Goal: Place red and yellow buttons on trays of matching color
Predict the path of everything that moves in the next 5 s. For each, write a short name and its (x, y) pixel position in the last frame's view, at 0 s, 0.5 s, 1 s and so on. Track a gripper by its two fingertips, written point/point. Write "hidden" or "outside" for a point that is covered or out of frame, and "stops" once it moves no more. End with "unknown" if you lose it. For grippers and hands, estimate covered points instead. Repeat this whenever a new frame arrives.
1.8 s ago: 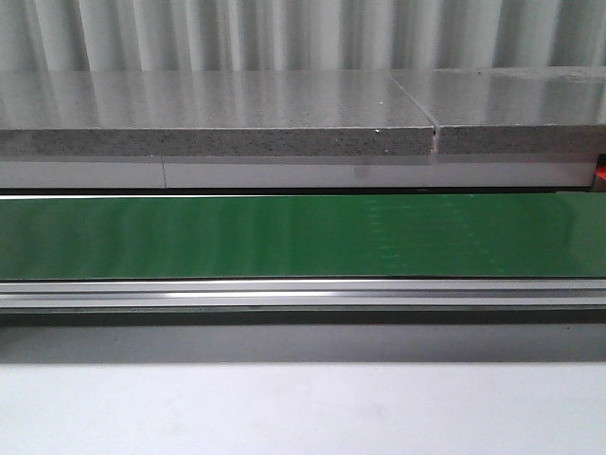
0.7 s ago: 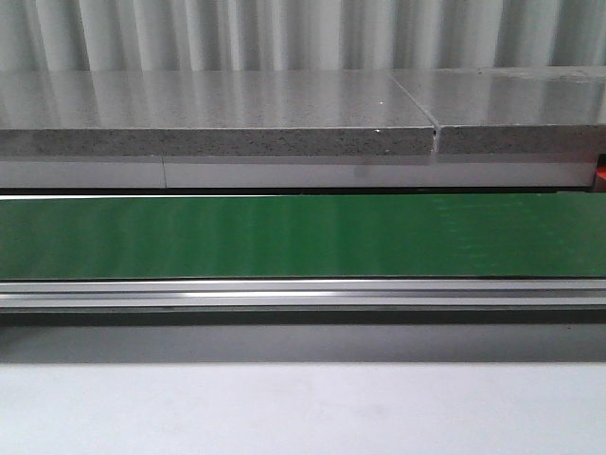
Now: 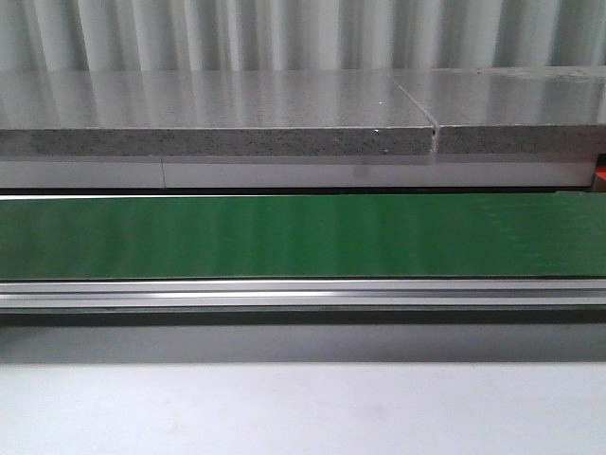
red push button: hidden hidden hidden (2, 214) (19, 203) (46, 199) (81, 198) (118, 198) (157, 197) (199, 197) (237, 196)

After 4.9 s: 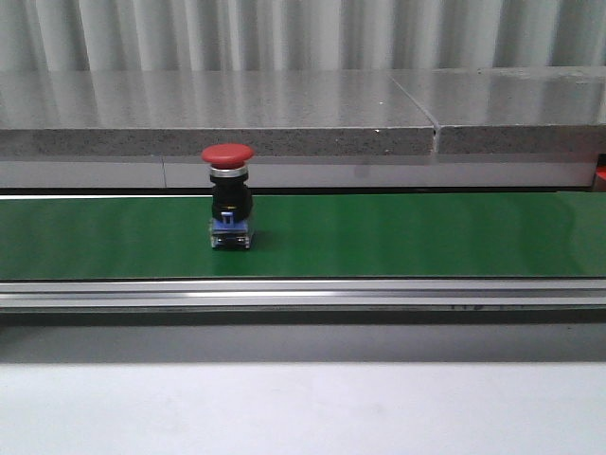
red push button: (230, 196) (267, 196) (306, 195) (343, 195) (382, 195) (421, 195) (461, 194) (499, 194) (538, 193) (572, 195) (602, 197)
yellow push button: hidden hidden hidden hidden hidden (0, 220) (9, 202) (32, 196) (67, 195) (103, 194) (139, 193)

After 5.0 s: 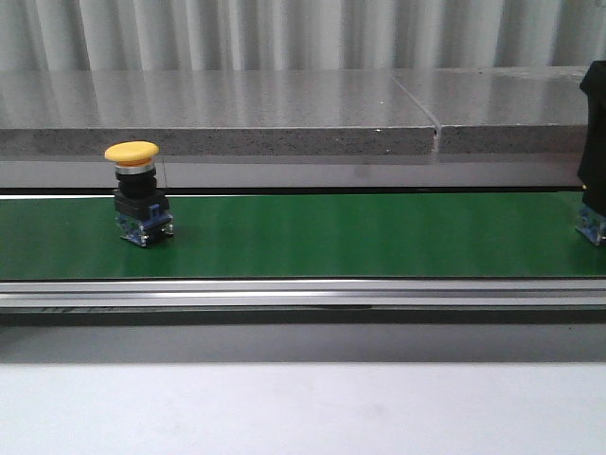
yellow push button: (139, 193) (177, 193) (214, 193) (252, 193) (288, 193) (325, 192) (361, 192) (398, 191) (439, 191) (477, 191) (528, 184)
black robot gripper: (590, 185)/(604, 174) outside outside outside outside outside outside outside outside (500, 203)/(557, 182) (524, 194)/(571, 178)

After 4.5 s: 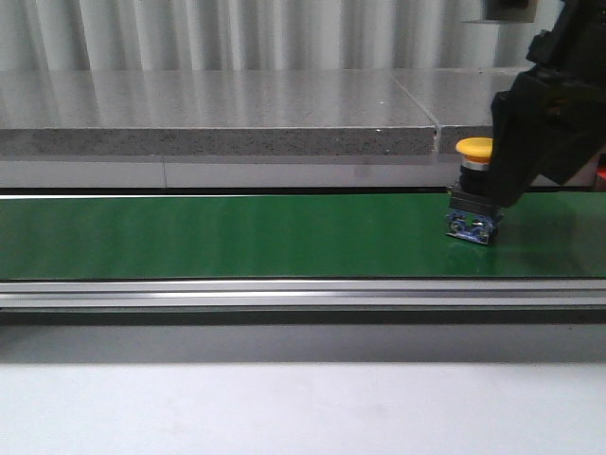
yellow push button: (477, 191) (528, 184) (580, 177) hidden hidden hidden hidden hidden hidden hidden hidden
black robot gripper: (500, 203)/(557, 182) (524, 194)/(571, 178) (547, 186)/(585, 174) outside outside outside outside outside outside outside outside

